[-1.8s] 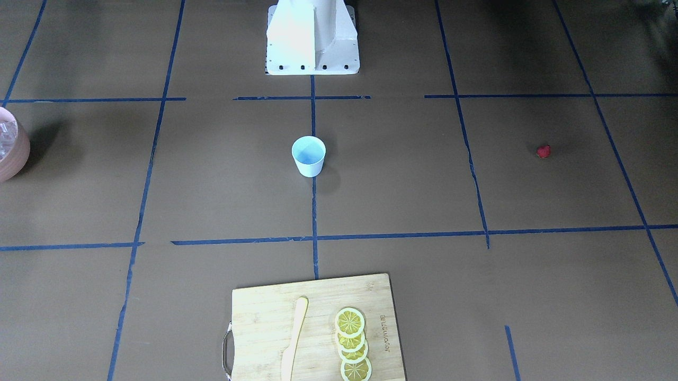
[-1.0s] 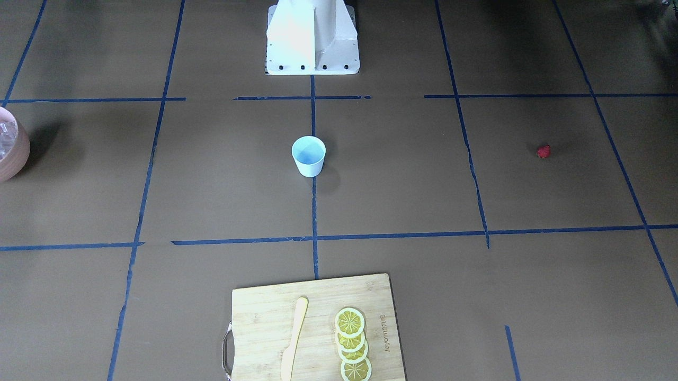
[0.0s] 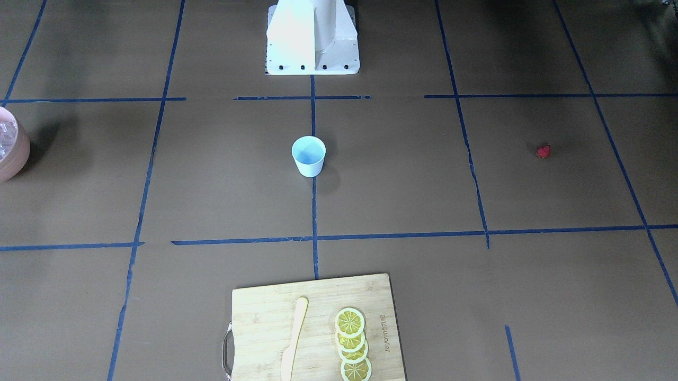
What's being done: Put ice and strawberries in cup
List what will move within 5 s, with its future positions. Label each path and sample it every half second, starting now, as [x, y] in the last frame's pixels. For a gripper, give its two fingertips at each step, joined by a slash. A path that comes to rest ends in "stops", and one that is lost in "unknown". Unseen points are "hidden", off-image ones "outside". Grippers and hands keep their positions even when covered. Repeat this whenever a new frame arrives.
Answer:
clear ice cube: hidden hidden hidden [253, 139] [290, 144] [307, 149] [306, 155] stops
robot's right gripper: outside outside [128, 142]/[117, 145] [265, 140]/[255, 141] [309, 143]/[299, 144] [314, 143]/[305, 144] [323, 141]/[297, 144] [329, 139]/[289, 143] [284, 137]/[240, 139] [174, 121]/[122, 127] [57, 113]/outside

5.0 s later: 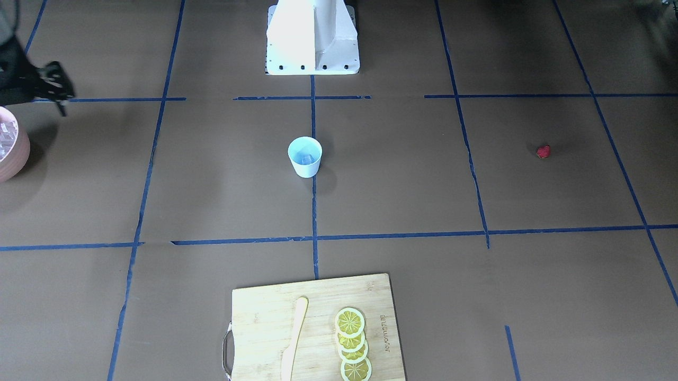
robot's right gripper: [59, 113]/outside outside outside outside outside stops

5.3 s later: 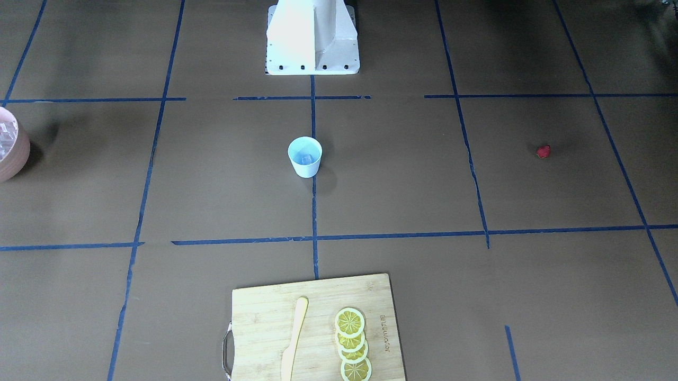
clear ice cube: hidden hidden [217, 135] [239, 135] [282, 135] [302, 136] [303, 137] [305, 150] [307, 160] stops
robot's right gripper: outside [23, 137]/[11, 141] [168, 142]/[157, 144] [269, 135]/[259, 135] [304, 139]/[294, 139] [308, 140]/[298, 140] [311, 139]/[297, 140] [315, 139]/[293, 140] [322, 135]/[281, 138] [317, 136]/[275, 140] [224, 122]/[176, 128]

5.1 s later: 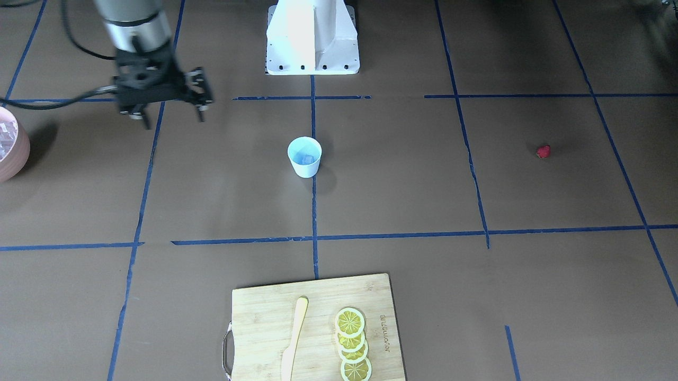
robot's right gripper: [189, 122]/[140, 129] [65, 123]/[11, 135] outside outside outside outside outside outside outside outside outside

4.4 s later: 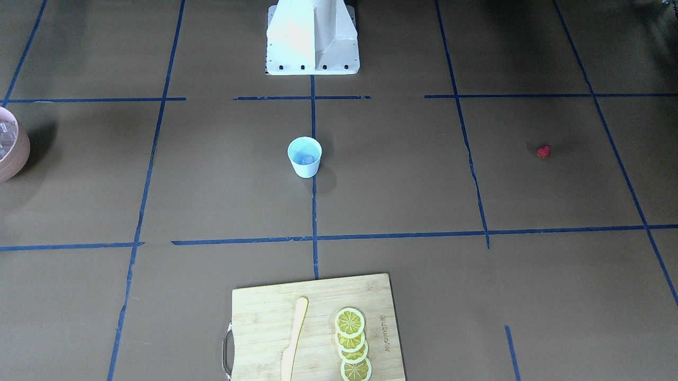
clear ice cube: hidden hidden hidden hidden hidden hidden [20, 141] [121, 146] [227, 144] [292, 142] [300, 142]
robot's right gripper: outside outside outside outside outside outside [33, 137]/[21, 142] [176, 144]/[165, 147] [276, 142]/[266, 142] [302, 144]/[292, 145] [310, 143]/[300, 144]

